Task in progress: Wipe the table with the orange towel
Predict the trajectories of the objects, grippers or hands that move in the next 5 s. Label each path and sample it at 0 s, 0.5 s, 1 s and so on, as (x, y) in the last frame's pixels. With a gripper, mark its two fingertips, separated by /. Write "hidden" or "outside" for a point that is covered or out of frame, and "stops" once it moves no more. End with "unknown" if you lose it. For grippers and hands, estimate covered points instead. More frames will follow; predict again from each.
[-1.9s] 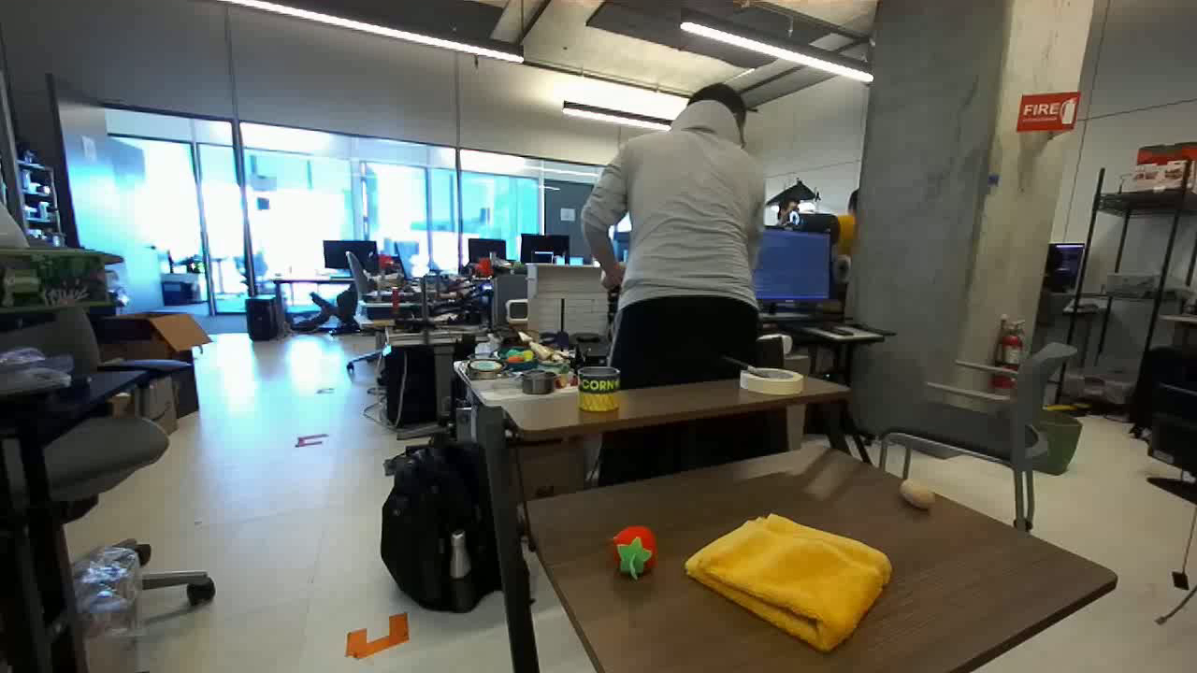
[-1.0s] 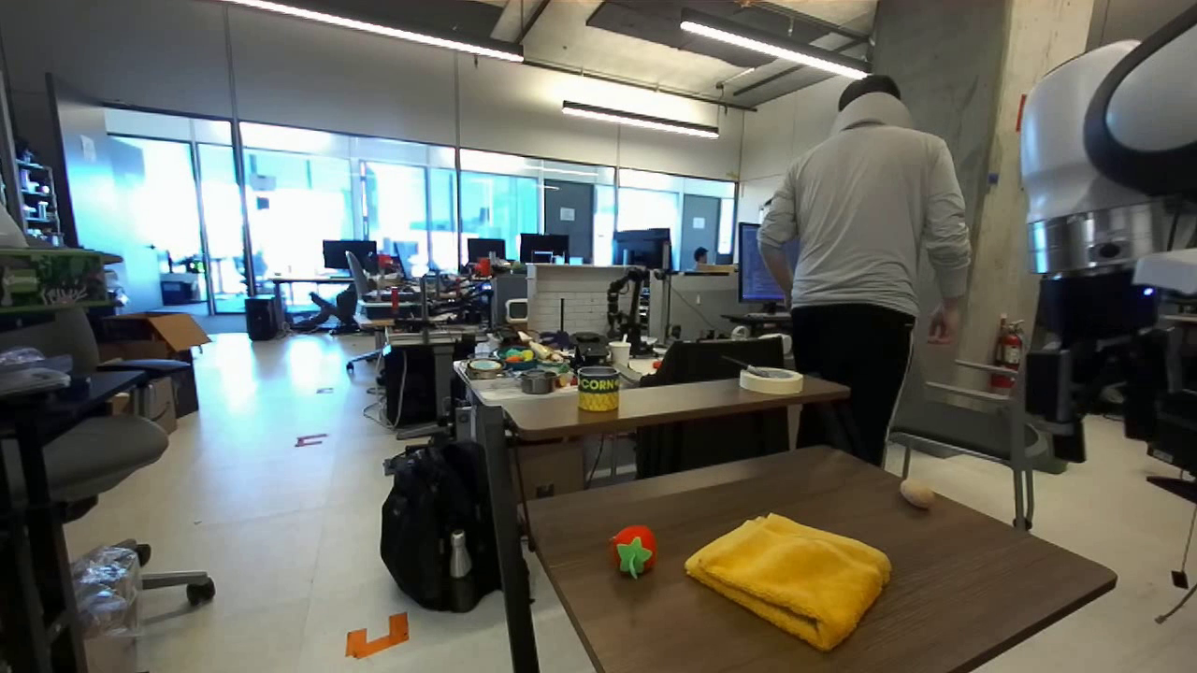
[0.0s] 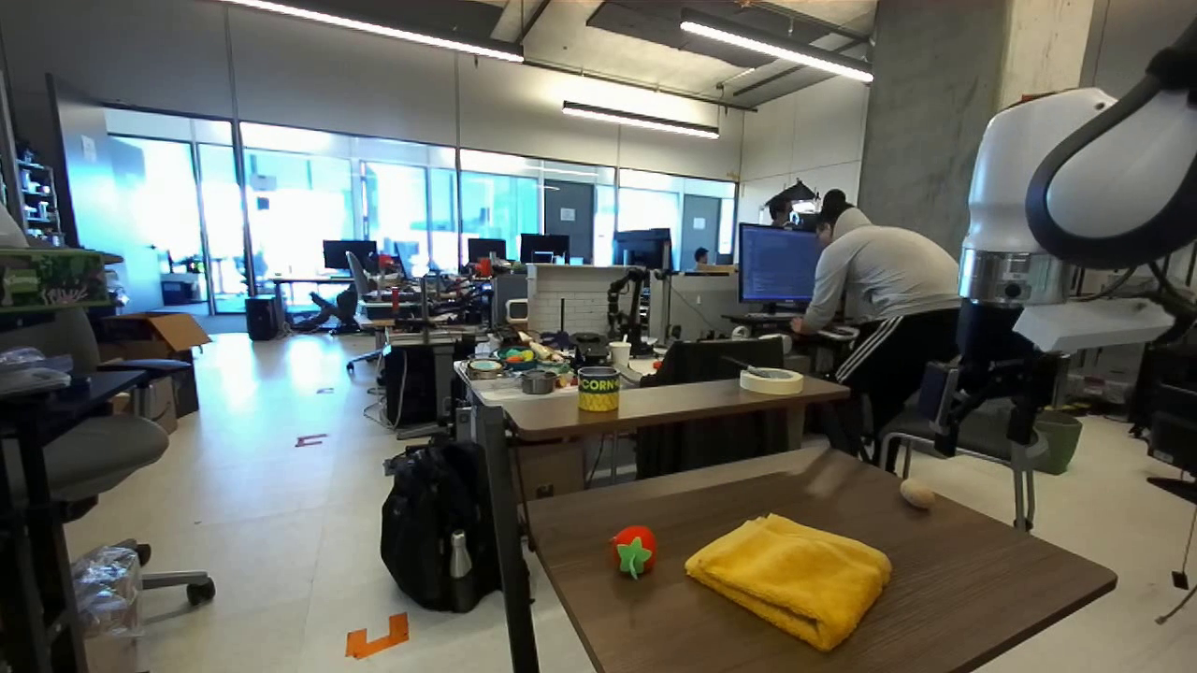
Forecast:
yellow-orange folded towel: (789, 578) (789, 578) (789, 578) (806, 585) (825, 587) (844, 587) (910, 579) (963, 576) (883, 595) (907, 588) (902, 591)
gripper: (1014, 441)/(947, 453) (902, 479)/(836, 486) (838, 536)/(774, 548) (851, 549)/(787, 562) (861, 586)/(798, 607) (823, 583)/(761, 614) (984, 554)/(920, 580) (1033, 556)/(960, 574) (900, 578)/(827, 589) (897, 616)/(819, 623) (968, 586)/(890, 589)

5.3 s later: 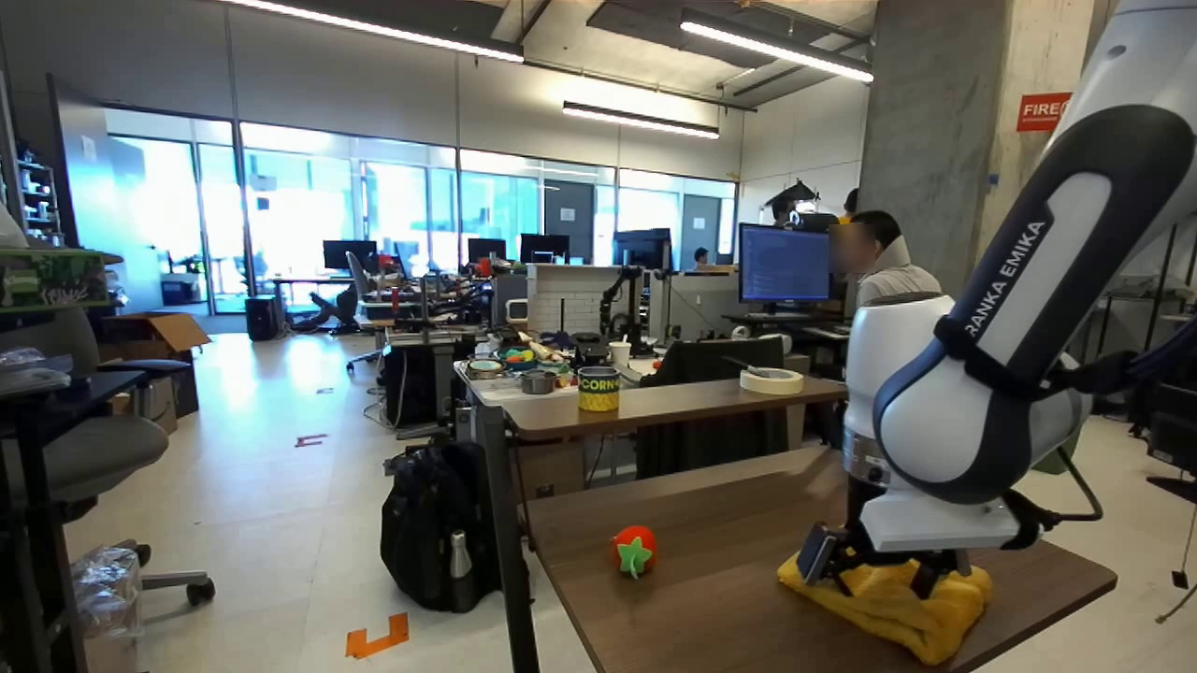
yellow-orange folded towel: (886, 596) (793, 613) (783, 618) (739, 638) (815, 602) (849, 579) (830, 554) (834, 538) (821, 540) (824, 536) (857, 512)
gripper: (920, 603)/(843, 610) (829, 638)/(751, 655) (826, 642)/(748, 658) outside (868, 605)/(795, 623) (873, 592)/(799, 601) (845, 565)/(775, 566) (856, 552)/(787, 548) (840, 557)/(773, 558) (847, 541)/(784, 544) (877, 533)/(814, 530)

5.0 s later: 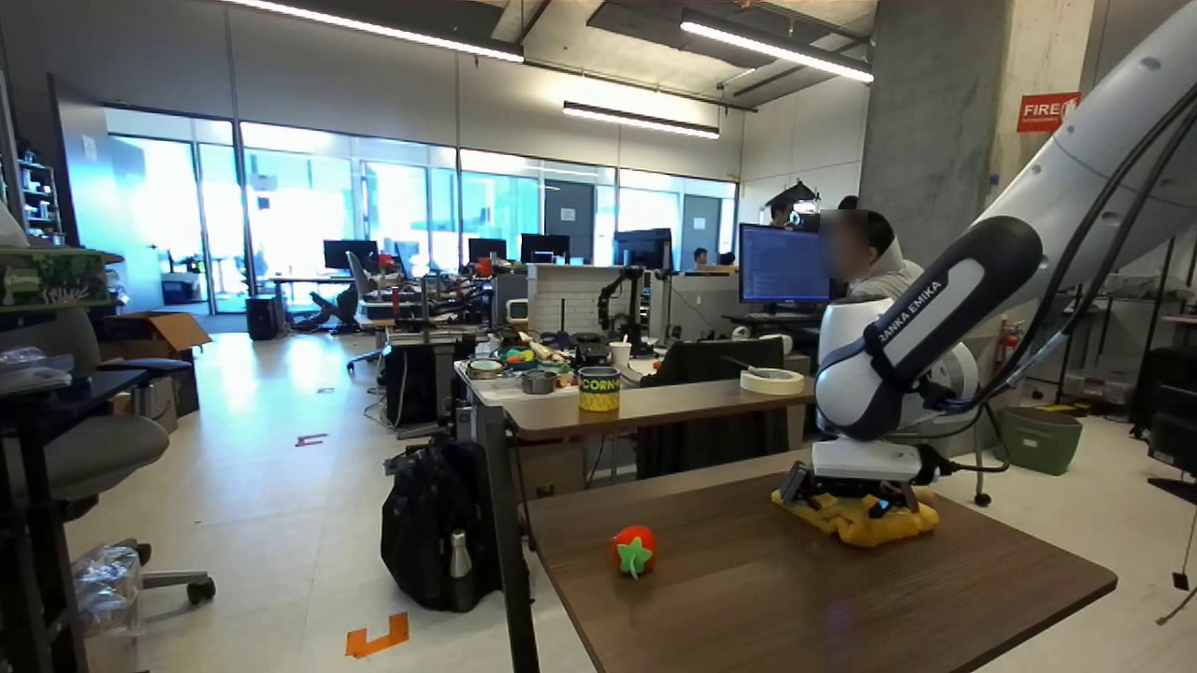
yellow-orange folded towel: (857, 512) (879, 491) (803, 495) (745, 506) (781, 501) (823, 498) (790, 517) (824, 537) (818, 556) (812, 575) (799, 617)
gripper: (877, 533)/(814, 530) (892, 514)/(833, 498) (811, 516)/(759, 492) (731, 537)/(678, 509) (798, 521)/(747, 496) (839, 519)/(783, 502) (790, 542)/(727, 534) (862, 543)/(796, 549) (881, 541)/(815, 550) (856, 570)/(790, 586) (836, 647)/outside

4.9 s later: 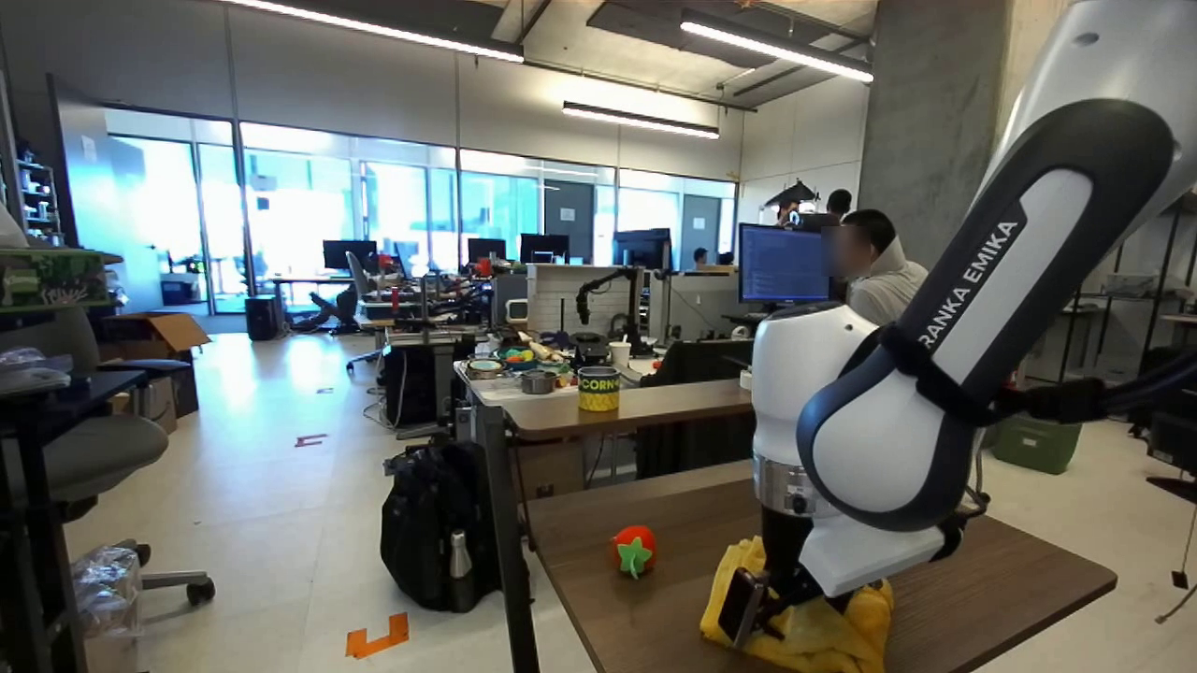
yellow-orange folded towel: (797, 609) (852, 595) (932, 557) (956, 558) (842, 603) (788, 620) (762, 619) (741, 619) stops
red plush strawberry: (634, 550) (634, 550) (634, 550) (634, 550) (634, 550) (634, 550) (634, 550) (634, 550) (632, 550) (632, 549) (662, 548)
gripper: (836, 630)/(769, 661) (879, 602)/(815, 632) (992, 552)/(924, 570) (983, 559)/(914, 578) (872, 623)/(803, 653) (818, 654)/outside (709, 503)/(643, 510) (691, 488)/(627, 491) (693, 526)/(629, 533) (683, 530)/(617, 534) (694, 555)/(636, 556)

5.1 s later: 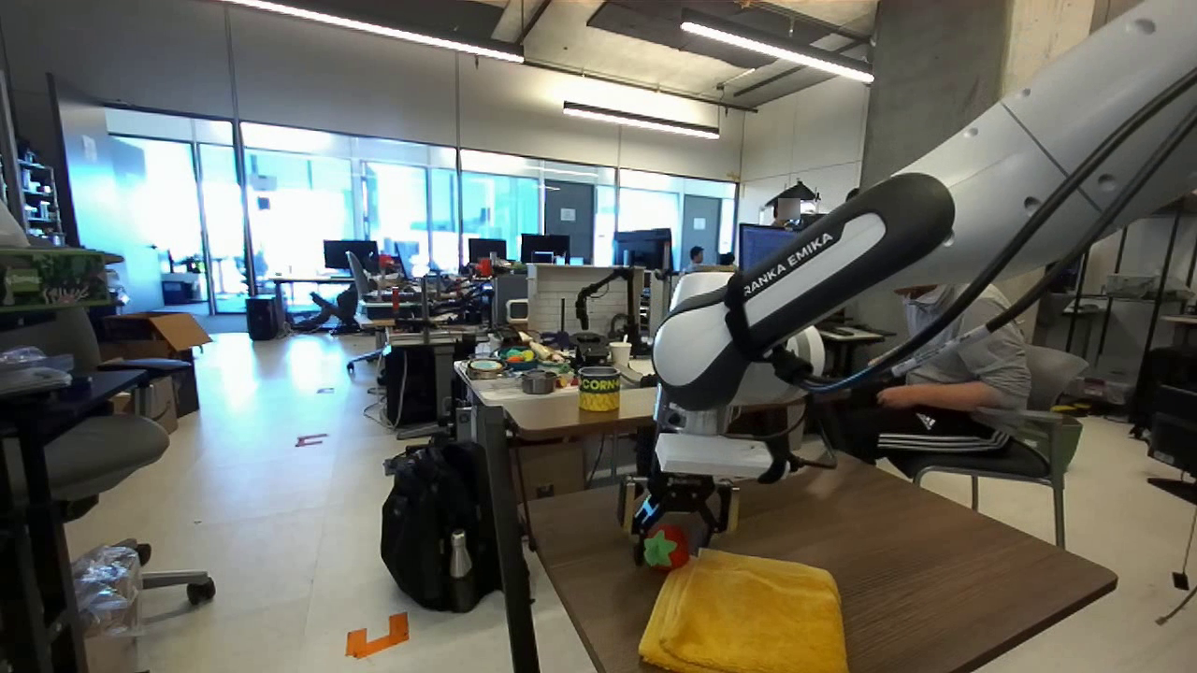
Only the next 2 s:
red plush strawberry: (666, 548) (693, 523) (720, 498) (815, 523) hidden
gripper: (696, 560)/(642, 560) (673, 557)/(664, 557) (683, 518)/(683, 518) (807, 498)/(807, 498) (853, 509)/(853, 509)

